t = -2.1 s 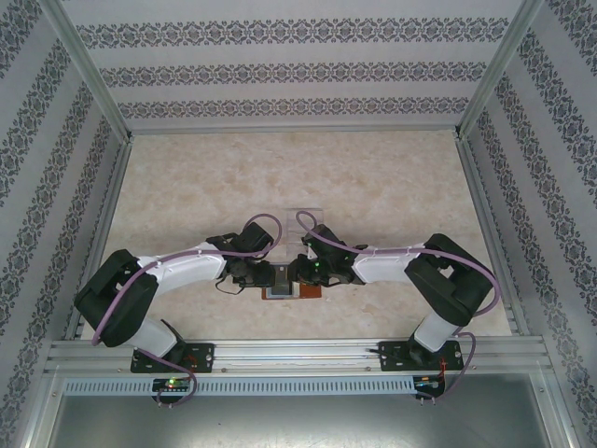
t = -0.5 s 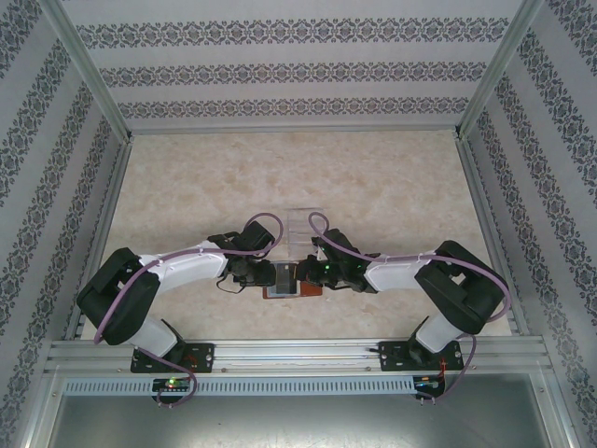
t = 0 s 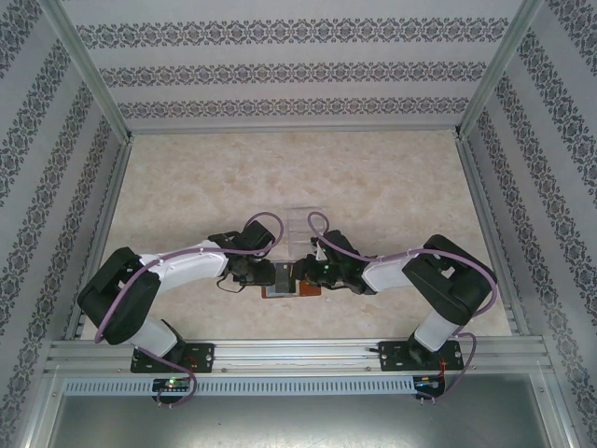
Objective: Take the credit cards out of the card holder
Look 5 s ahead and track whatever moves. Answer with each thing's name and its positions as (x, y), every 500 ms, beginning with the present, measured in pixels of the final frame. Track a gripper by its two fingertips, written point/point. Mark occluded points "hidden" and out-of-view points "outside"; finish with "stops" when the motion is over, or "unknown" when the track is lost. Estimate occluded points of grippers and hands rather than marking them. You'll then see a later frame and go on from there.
black credit card: (285, 278) (286, 277) (299, 267) (312, 256) (312, 247) (309, 240) (307, 235) (304, 230) (300, 214) (300, 215) (298, 221)
clear acrylic card stand: (305, 231) (306, 230) (306, 230) (306, 230) (306, 230) (306, 230) (306, 230) (306, 230) (302, 217) stops
robot's left gripper: (259, 281)/(270, 281) (258, 281)/(269, 281) (252, 281)/(263, 282) (250, 281)/(263, 281) (244, 276)/(257, 275) (237, 274)/(249, 273) stops
robot's right gripper: (290, 274)/(294, 276) (294, 272)/(295, 273) (308, 271)/(308, 271) (316, 253)/(316, 253) (321, 250)/(321, 249) (306, 233)/(306, 233) (306, 230)/(306, 230) (302, 226)/(302, 225) (298, 209)/(298, 208) (301, 212)/(301, 212) (300, 220)/(300, 220)

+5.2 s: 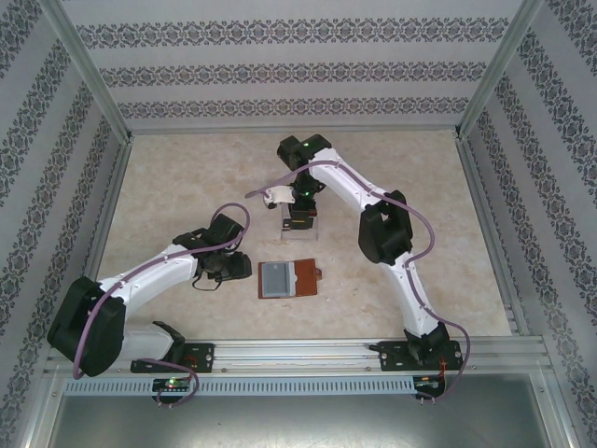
robot's left gripper: (234, 273)/(246, 272) (234, 273)/(246, 271) (234, 273)/(246, 271) (240, 276)/(252, 274) (242, 269)/(254, 266) (220, 246)/(231, 241) (208, 238)/(223, 235) stops
robot's right gripper: (296, 220)/(296, 220) (294, 223)/(294, 220) (297, 220)/(297, 216) (294, 208)/(297, 201) (295, 222)/(303, 219) (273, 262)/(283, 263) (261, 275)/(274, 277) (255, 277)/(269, 280) (258, 278)/(272, 280) (276, 279)/(291, 279) (294, 274)/(311, 271)

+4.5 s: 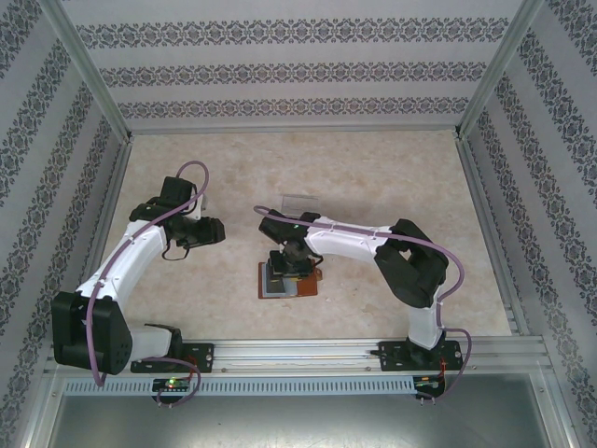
robot's left gripper: (205, 239)/(221, 236) (207, 240)/(222, 237) (231, 253)/(246, 252) (260, 279)/(273, 280) (260, 282)/(270, 282) (260, 283)/(270, 282) (258, 283)/(269, 282) (256, 283)/(267, 282) stops
robot's right gripper: (276, 279)/(291, 279) (293, 274)/(311, 271) (299, 273)/(316, 270) (290, 273)/(304, 275) (279, 270)/(290, 273) (276, 272)/(286, 274) (274, 272)/(283, 275) stops

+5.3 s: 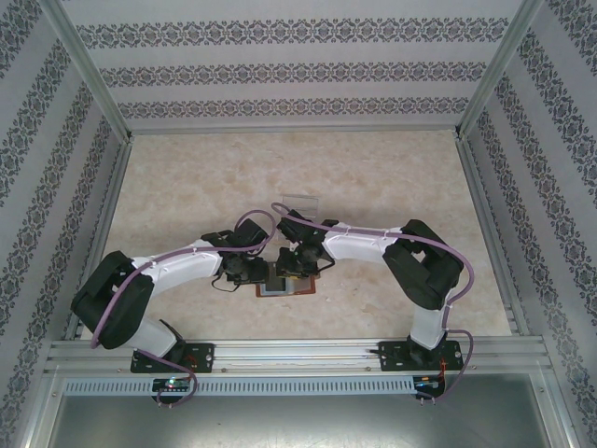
black credit card: (274, 276) (280, 276) (281, 276) (282, 276) (286, 276) (287, 277) (286, 277) (284, 276) (283, 275) (290, 268) (301, 256)
robot's right gripper: (281, 275)/(289, 276) (285, 272)/(292, 273) (285, 271)/(293, 272) (283, 272)/(290, 273) (286, 275)/(293, 276) (290, 267)/(297, 268) (292, 274)/(299, 276) (288, 273)/(293, 274) (289, 271)/(290, 272) (300, 267)/(301, 268) (310, 256)/(310, 256)

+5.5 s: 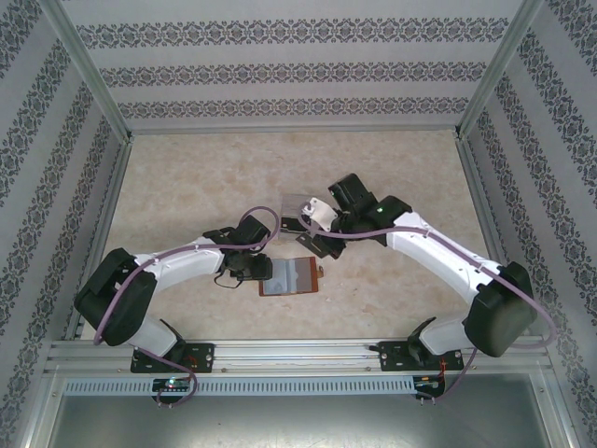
black credit card: (312, 245) (313, 232) (308, 225) (300, 223) stops
robot's left gripper: (256, 275)/(267, 274) (251, 267)/(264, 266) (233, 267)/(245, 264) (230, 266)/(243, 263) (229, 267)/(242, 264) (229, 267)/(242, 263) (230, 267)/(243, 264) (230, 268)/(243, 264) (230, 268)/(243, 264) (230, 268)/(243, 264) (234, 265)/(247, 262)
robot's right gripper: (314, 242)/(315, 241) (316, 228)/(316, 227) (305, 221)/(305, 221) (294, 216)/(294, 216) (292, 217)/(292, 217) (295, 217)/(295, 217) (294, 214)/(294, 214) (296, 216)/(296, 216) (295, 223)/(295, 222) (295, 224)/(296, 218) (295, 217)/(297, 208)

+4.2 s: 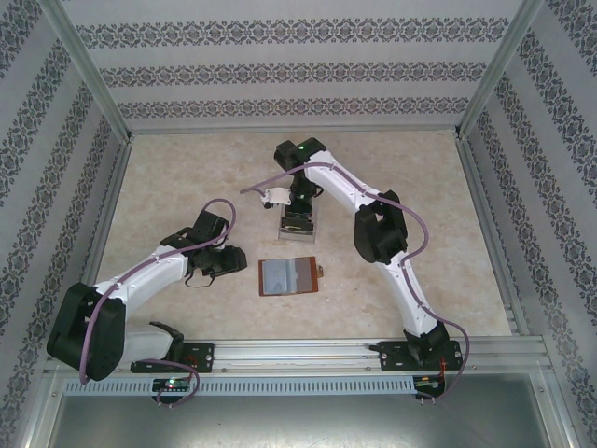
robot's left gripper: (230, 268)/(243, 264) (231, 269)/(244, 265) (236, 263)/(248, 260) (239, 260)/(251, 256) stops
robot's right gripper: (295, 226)/(295, 221) (295, 218)/(296, 210) (289, 221)/(293, 212) (278, 233)/(286, 227) (276, 253)/(285, 252) (270, 264)/(279, 263) (267, 274)/(277, 273) (260, 277)/(271, 277) (256, 278)/(267, 278) (266, 278)/(277, 277) (284, 277)/(297, 274)

